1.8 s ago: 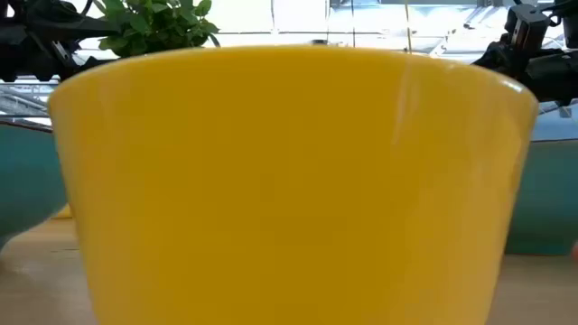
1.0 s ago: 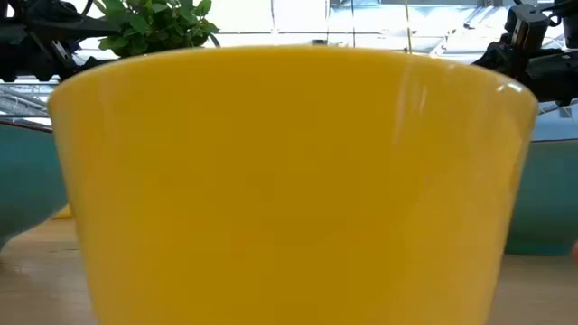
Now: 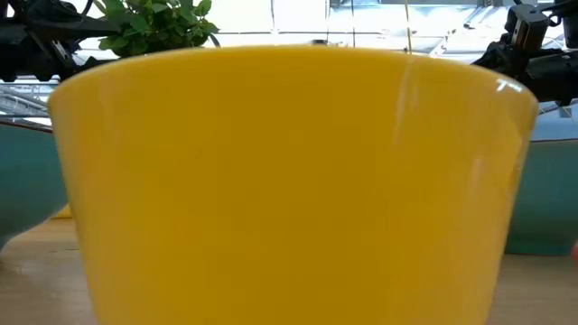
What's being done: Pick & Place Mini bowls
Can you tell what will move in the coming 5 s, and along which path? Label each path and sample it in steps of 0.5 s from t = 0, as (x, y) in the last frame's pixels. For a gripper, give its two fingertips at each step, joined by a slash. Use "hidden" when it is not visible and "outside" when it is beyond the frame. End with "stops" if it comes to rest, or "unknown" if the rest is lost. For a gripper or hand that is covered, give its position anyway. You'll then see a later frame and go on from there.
right gripper: (438, 77)/(443, 95) (438, 77)/(443, 95) (438, 77)/(443, 95) (438, 77)/(443, 95) (438, 77)/(443, 95) (437, 77)/(441, 95) (429, 77)/(433, 95) (423, 86)/(431, 101) (421, 108)/(433, 119) (419, 136)/(435, 144) (416, 162)/(435, 168)

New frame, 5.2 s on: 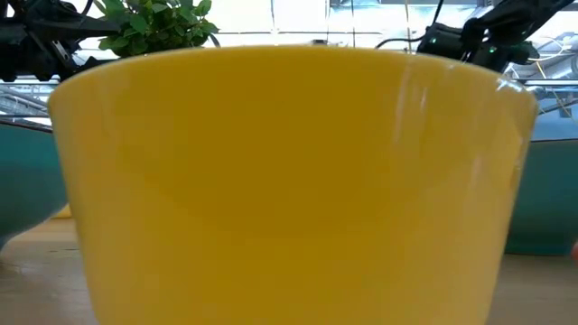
right gripper: (415, 172)/(435, 176) (415, 190)/(429, 192) (400, 158)/(411, 160) (384, 126)/(392, 128) (366, 135)/(374, 137) (348, 172)/(355, 173) (336, 154)/(351, 156) (325, 105)/(344, 109) (348, 109)/(371, 114) (368, 124)/(396, 128) (379, 173)/(405, 177)

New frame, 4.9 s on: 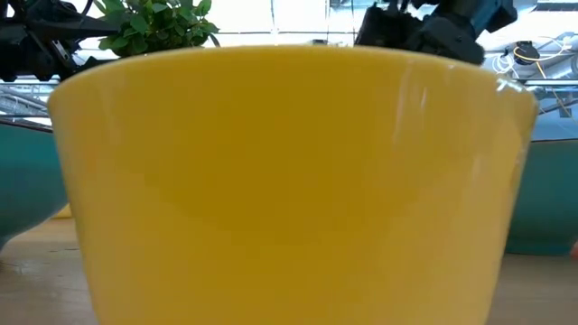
left gripper: (120, 29)/(117, 61) (120, 29)/(117, 61) (120, 29)/(117, 61) (120, 29)/(117, 61) (120, 29)/(117, 61) (120, 29)/(117, 61) (120, 29)/(117, 61) (120, 29)/(117, 61) (116, 26)/(123, 59) (113, 25)/(127, 57) (117, 20)/(130, 53)
right gripper: (379, 167)/(406, 172) (379, 199)/(402, 201) (381, 203)/(392, 205) (348, 145)/(357, 147) (317, 119)/(326, 121) (305, 139)/(314, 141) (301, 151)/(316, 153) (294, 114)/(313, 118) (305, 43)/(341, 51) outside outside

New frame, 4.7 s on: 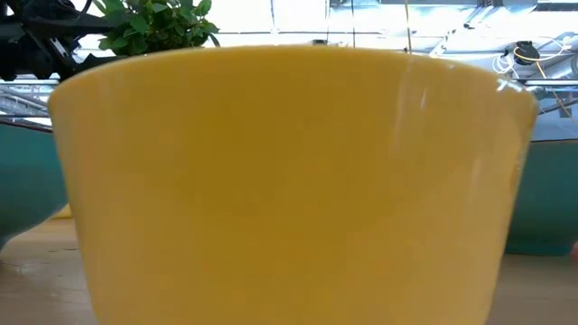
left gripper: (113, 25)/(127, 58) (120, 17)/(132, 50) (128, 9)/(137, 42) (132, 7)/(148, 29) (128, 30)/(176, 9) (135, 55)/(167, 52) (132, 132)/(170, 126) (142, 187)/(174, 178) (158, 161)/(177, 153) (186, 98)/(198, 95) (211, 103)/(221, 102)

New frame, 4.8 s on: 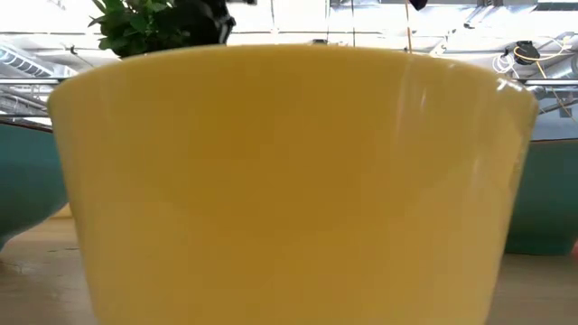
left gripper: (208, 90)/(219, 88) (215, 123)/(225, 121) (222, 156)/(231, 154) (227, 179)/(236, 177) (226, 181)/(245, 179) (229, 173)/(253, 172) (248, 126)/(274, 125) (266, 61)/(291, 59) outside outside (0, 149)/(5, 144)

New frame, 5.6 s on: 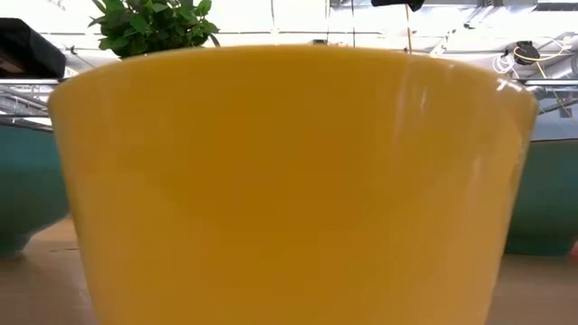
teal mini bowl: (33, 183) (56, 152) (167, 86) (239, 90) hidden hidden hidden hidden hidden hidden hidden
left gripper: (0, 158)/(0, 155) (11, 104)/(22, 101) (154, 51)/(163, 47) (232, 51)/(239, 48) (250, 108)/(257, 106) (248, 137)/(256, 136) (246, 157)/(254, 155) (244, 176)/(253, 174) (246, 151)/(262, 149) (248, 126)/(271, 125) (266, 42)/(275, 36)

